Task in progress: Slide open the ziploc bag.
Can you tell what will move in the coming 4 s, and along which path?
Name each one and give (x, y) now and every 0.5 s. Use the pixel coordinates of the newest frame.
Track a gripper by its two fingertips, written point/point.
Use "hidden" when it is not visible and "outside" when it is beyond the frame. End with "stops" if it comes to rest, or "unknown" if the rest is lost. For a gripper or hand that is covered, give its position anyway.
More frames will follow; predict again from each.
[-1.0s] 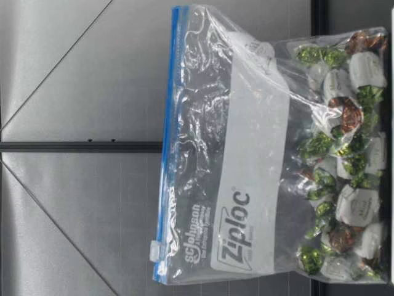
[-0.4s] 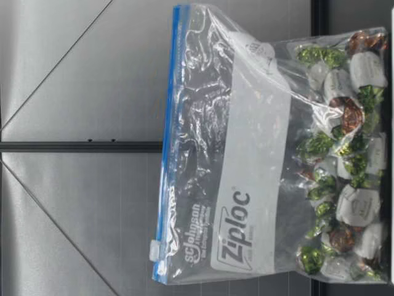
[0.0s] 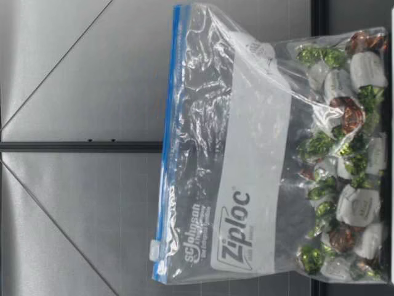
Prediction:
white zipper slider: (155, 250) (155, 250) (155, 250) (156, 249) (156, 247) (157, 245) (159, 234) (167, 180) (179, 105)
robot's left gripper: outside outside (186, 293)/outside (175, 295)/outside (174, 293)/(174, 293) (174, 293)/(174, 293) (178, 295)/(178, 295) outside outside
robot's right gripper: outside outside/(16, 161) (52, 245)/(88, 227) (89, 253)/(120, 234) (121, 254)/(149, 235) (146, 265)/(170, 244) (160, 252)/(171, 242) (171, 187)/(174, 186) (192, 63)/(194, 67)

